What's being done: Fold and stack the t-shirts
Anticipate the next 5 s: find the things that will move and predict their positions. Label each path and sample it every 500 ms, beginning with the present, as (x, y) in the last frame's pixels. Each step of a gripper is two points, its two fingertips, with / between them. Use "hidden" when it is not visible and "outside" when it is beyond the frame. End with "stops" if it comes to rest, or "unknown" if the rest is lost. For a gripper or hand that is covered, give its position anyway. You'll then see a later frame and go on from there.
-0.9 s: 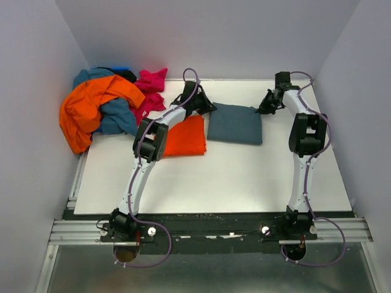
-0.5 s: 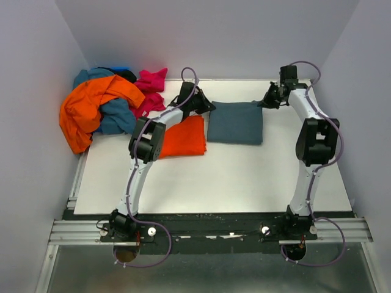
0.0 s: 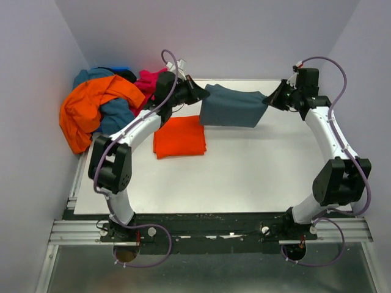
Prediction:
folded slate-blue t-shirt: (232, 107) (199, 127) (182, 139) (179, 140) (177, 135) (177, 131) stops
robot's left gripper: (208, 91)/(208, 91) (168, 116)/(168, 116) (148, 127)/(148, 127) (148, 128)/(148, 128) (147, 118)/(147, 118) (152, 112)/(152, 112) (145, 112)/(157, 102) (160, 105)/(160, 105) (166, 113)/(166, 113) (162, 112)/(162, 112) (164, 136)/(164, 136)
robot's right gripper: (266, 101)/(266, 101) (231, 114)/(231, 114) (212, 122)/(212, 122) (209, 123)/(209, 123) (205, 114)/(205, 114) (205, 109)/(205, 109) (209, 109)/(217, 110) (188, 114)/(188, 114) (189, 121)/(189, 121) (186, 122)/(186, 122) (184, 143)/(184, 143)

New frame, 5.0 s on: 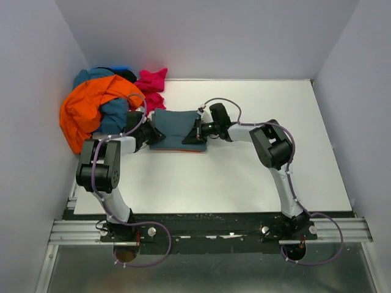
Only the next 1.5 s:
robot's left gripper: (164, 136)/(164, 136) (157, 126)/(157, 126) (147, 143)/(162, 137) (146, 158)/(164, 154)
robot's right gripper: (184, 143)/(184, 143) (193, 139)/(193, 139) (213, 143)/(224, 142) (244, 157)/(260, 155)

